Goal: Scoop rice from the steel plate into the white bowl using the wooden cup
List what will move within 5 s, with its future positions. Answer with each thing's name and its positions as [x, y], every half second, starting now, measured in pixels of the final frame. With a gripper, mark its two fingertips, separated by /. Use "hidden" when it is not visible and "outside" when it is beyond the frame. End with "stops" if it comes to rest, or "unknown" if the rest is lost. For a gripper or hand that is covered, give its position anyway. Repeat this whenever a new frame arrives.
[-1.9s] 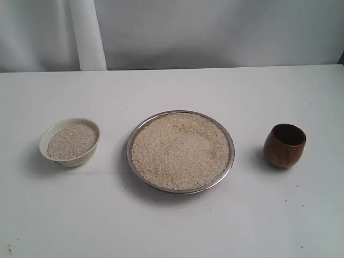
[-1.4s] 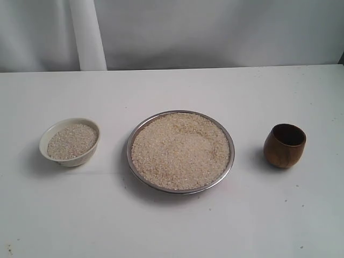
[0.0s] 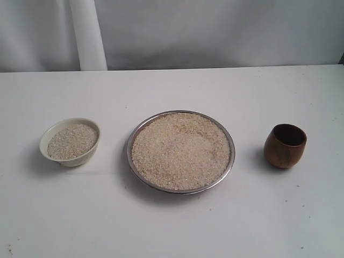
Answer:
robot's right gripper: outside outside outside outside outside [335, 81]/outside [303, 131]/outside [284, 150]/[336, 145] [272, 169]/[320, 163] [272, 164]/[320, 159] [272, 164]/[320, 159]

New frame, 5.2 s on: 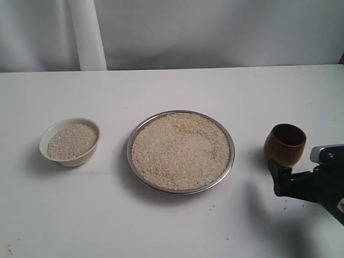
wooden cup: [284, 146] [284, 145] [284, 145] [284, 144] [283, 142] [285, 130] [287, 108] [254, 74] [238, 72] [225, 90] [210, 131]
robot's right gripper: [272, 163]/[320, 158] [260, 143]/[304, 138] [255, 144]/[297, 138] [256, 144]/[295, 138] [259, 143]/[290, 138] [262, 140]/[294, 137] [264, 114]/[298, 106] [236, 89]/[268, 69] [226, 64]/[248, 26] [221, 114]/[212, 79] [220, 142]/[209, 111]

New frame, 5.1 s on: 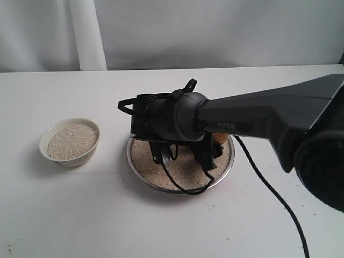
wooden cup: [207, 139] [207, 142] [198, 145] [193, 144] [187, 142] [186, 140] [183, 135] [178, 124] [169, 110] [127, 97] [88, 107]
robot's right gripper: [219, 145]/[208, 114] [216, 157]/[207, 125] [205, 163]/[199, 130] [197, 165]/[196, 133] [186, 163]/[189, 132] [178, 160]/[190, 131] [173, 157]/[188, 130] [169, 135]/[187, 109] [156, 123]/[178, 98] [105, 98]/[131, 73] [83, 117]/[97, 86]

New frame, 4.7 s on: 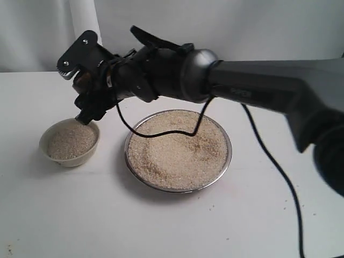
wooden cup: [94, 89] [85, 118] [93, 110] [89, 111] [81, 105] [73, 99] [71, 93] [132, 54] [187, 85] [209, 120] [204, 133]
robot's right gripper: [85, 102]/[108, 75] [82, 128]/[89, 94] [99, 124]/[89, 91] [96, 123]/[78, 93] [99, 116]/[76, 88] [85, 107]/[56, 80] [83, 105]/[54, 77] [132, 78]/[132, 37] [184, 106]/[189, 72] [218, 142]/[216, 110] [212, 154]/[209, 124]

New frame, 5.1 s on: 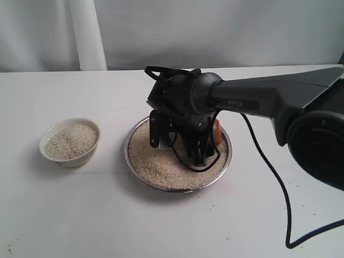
wooden cup: [202, 134] [181, 133] [178, 133] [177, 136] [178, 139] [180, 132] [163, 103] [108, 80] [89, 104] [91, 109] [84, 110]
robot's right gripper: [209, 154]/[206, 125] [183, 157]/[183, 127] [177, 159]/[180, 130] [170, 163]/[176, 134] [169, 156]/[182, 128] [169, 139]/[189, 113] [149, 115]/[174, 89] [88, 89]/[110, 58] [81, 111]/[88, 77] [97, 123]/[87, 90] [96, 119]/[76, 90]

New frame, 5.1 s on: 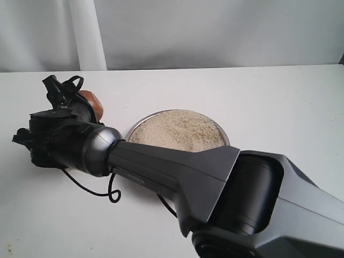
wooden cup: [83, 110] [76, 98] [69, 87] hidden [138, 64] [171, 83] [205, 110] [206, 124] [195, 128] [179, 127] [175, 128]
robot's right gripper: [93, 120]/[72, 91] [89, 115]/[63, 87] [78, 89]/[50, 57] [76, 101]/[52, 67] [110, 95]/[117, 55] [171, 109]/[178, 76] [212, 134]/[208, 103] [217, 142]/[210, 113] [204, 150]/[200, 121] [177, 154]/[179, 125] [174, 156]/[177, 128]

